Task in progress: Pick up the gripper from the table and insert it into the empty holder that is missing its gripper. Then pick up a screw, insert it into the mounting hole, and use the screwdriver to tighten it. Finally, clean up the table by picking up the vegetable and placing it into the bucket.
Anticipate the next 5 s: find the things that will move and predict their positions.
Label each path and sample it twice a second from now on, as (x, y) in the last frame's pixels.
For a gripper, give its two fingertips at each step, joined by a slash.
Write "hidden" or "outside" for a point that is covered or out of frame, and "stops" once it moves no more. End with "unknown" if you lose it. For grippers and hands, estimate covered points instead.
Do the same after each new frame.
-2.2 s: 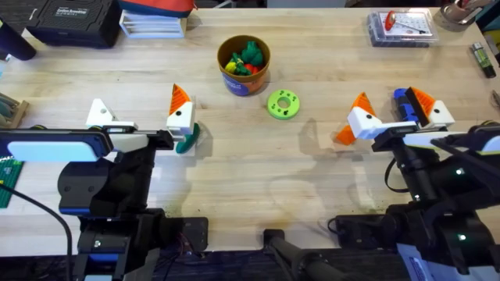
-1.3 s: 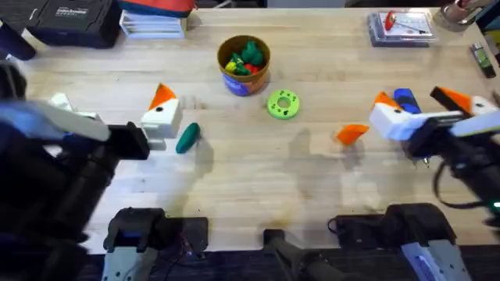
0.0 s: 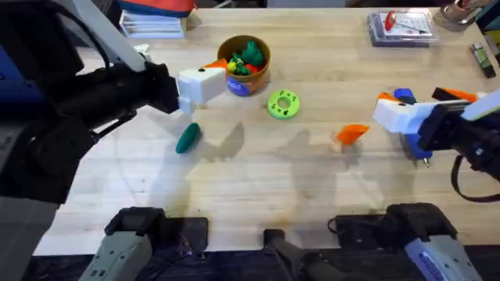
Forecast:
left gripper: (148, 45)/(226, 59) (156, 62)/(229, 80) (163, 79)/(233, 101) (170, 95)/(237, 123) (174, 96)/(239, 125) (177, 98)/(240, 127) (180, 101)/(241, 128) (189, 107)/(247, 137) (195, 109)/(251, 145) (198, 110)/(252, 150) (198, 110)/(252, 150)
right gripper: (380, 94)/(435, 88) (380, 94)/(435, 88) (380, 94)/(435, 88) (380, 94)/(435, 88) (380, 94)/(435, 88) (380, 94)/(435, 88) (380, 94)/(435, 88) (380, 94)/(435, 88) (373, 98)/(423, 94) (360, 114)/(401, 106) (345, 136)/(373, 121)

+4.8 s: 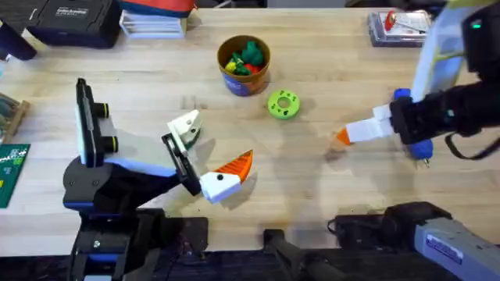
orange gripper finger: (352, 133) (352, 133) (351, 134) (351, 134) (337, 103) (287, 96) (239, 102) (217, 112) (210, 121) (206, 121) (202, 119)
right gripper: (348, 133)/(381, 118) (341, 141)/(362, 125) (343, 140)/(356, 129) (346, 138)/(351, 133) (333, 108)/(335, 105) (282, 99)/(284, 103) (233, 104)/(236, 111) (211, 115)/(215, 122) (204, 125)/(208, 132) (200, 124)/(204, 131) (197, 122)/(200, 129)

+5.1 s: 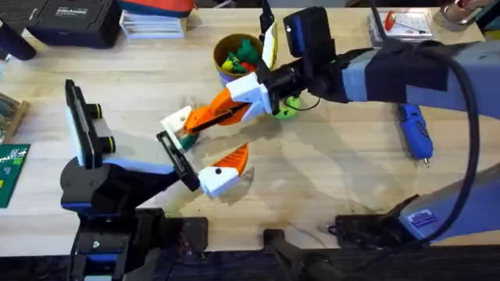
orange gripper finger: (202, 119) (208, 124) (202, 125) (195, 123) (193, 121) (192, 121) (193, 121) (196, 124) (206, 131) (215, 137) (218, 139)
left gripper: (190, 106)/(248, 143) (199, 113)/(252, 154) (195, 112)/(249, 151) (189, 108)/(246, 144) (188, 108)/(244, 141) (187, 108)/(243, 139) (188, 108)/(244, 140) (193, 111)/(247, 146) (215, 123)/(252, 161) (236, 136)/(257, 176) (242, 139)/(259, 180)
right gripper: (196, 122)/(200, 129) (203, 128)/(207, 135) (196, 128)/(200, 135) (187, 126)/(191, 133) (185, 124)/(189, 130) (184, 123)/(188, 129) (184, 123)/(189, 129) (185, 123)/(192, 129) (187, 119)/(199, 128) (188, 114)/(207, 127) (208, 95)/(231, 109)

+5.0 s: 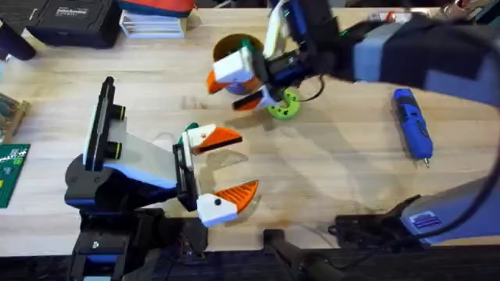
small black screw: (275, 108) (275, 108) hidden hidden hidden hidden hidden hidden (215, 120) (209, 127) (203, 134)
right gripper: (209, 93)/(233, 108) (245, 81)/(278, 82) (257, 107)/(283, 99) (265, 123)/(285, 109) (268, 119)/(281, 109) (274, 110)/(277, 107) (271, 98)/(274, 96) (246, 97)/(249, 96) (215, 118)/(218, 119) (208, 125)/(211, 126) (201, 131)/(205, 132)

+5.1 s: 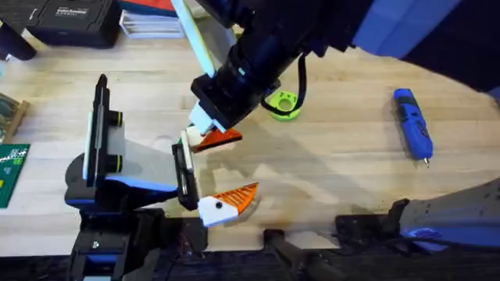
orange gripper finger: (217, 138) (217, 138) (217, 138) (217, 138) (217, 138) (217, 138) (217, 138) (217, 138) (217, 138) (217, 137) (222, 149)
small black screw: (202, 135) hidden hidden hidden hidden hidden hidden (203, 134) (203, 134) (203, 134) (206, 148)
left gripper: (242, 138)/(259, 183) (242, 138)/(259, 183) (241, 137)/(258, 182) (241, 138)/(259, 182) (242, 138)/(259, 182) (242, 138)/(259, 182) (242, 138)/(259, 183) (242, 138)/(259, 183) (242, 138)/(258, 183) (242, 138)/(258, 183) (247, 149)/(252, 164)
right gripper: (200, 133)/(204, 133) (201, 133)/(205, 133) (200, 133)/(204, 134) (200, 133)/(203, 133) (200, 133)/(204, 133) (200, 133)/(204, 134) (199, 135)/(206, 132) (187, 141)/(213, 125) (201, 145)/(239, 120) (237, 144)/(278, 120) (284, 153)/(323, 126)

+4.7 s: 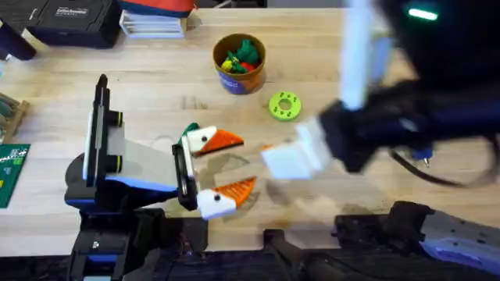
orange gripper finger: (219, 141) (225, 154) stops
small black screw: (204, 139) (207, 154) stops
blue electric screwdriver: (413, 126) (413, 126) (413, 126) (413, 126) (413, 126) (422, 115) (434, 102) (445, 89) (386, 64) (304, 59) (246, 61)
left gripper: (244, 143)/(256, 176) (249, 154)/(250, 155) (248, 150)/(249, 151) stops
right gripper: (262, 147)/(303, 122) (298, 157)/(336, 129) (341, 99)/(381, 90) (384, 102)/(431, 103) (388, 115)/(433, 115) (401, 104)/(438, 104) (419, 86)/(447, 88) (437, 69)/(455, 72) (388, 27)/(407, 34) (297, 31)/(326, 20) (224, 44)/(268, 16)

